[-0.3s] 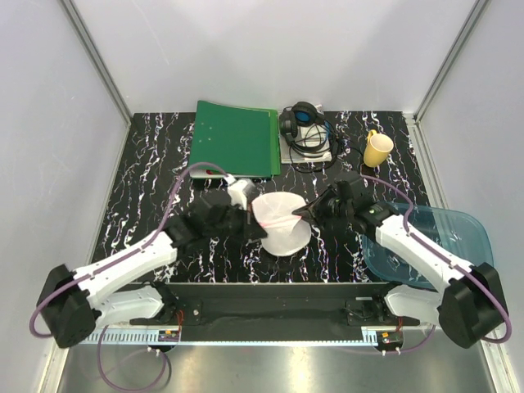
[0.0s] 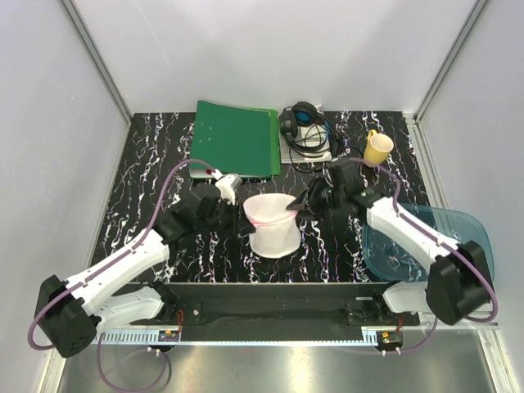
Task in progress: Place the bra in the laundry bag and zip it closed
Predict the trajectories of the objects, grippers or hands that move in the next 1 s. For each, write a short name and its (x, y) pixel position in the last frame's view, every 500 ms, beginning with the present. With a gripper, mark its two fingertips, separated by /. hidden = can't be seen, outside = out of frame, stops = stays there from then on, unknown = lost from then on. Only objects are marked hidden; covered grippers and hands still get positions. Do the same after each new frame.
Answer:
robot's left gripper: (251, 228)/(255, 228) (245, 228)/(264, 237) (239, 261)/(251, 274)
robot's right gripper: (288, 208)/(294, 213) (287, 230)/(314, 232) (293, 263)/(312, 263)

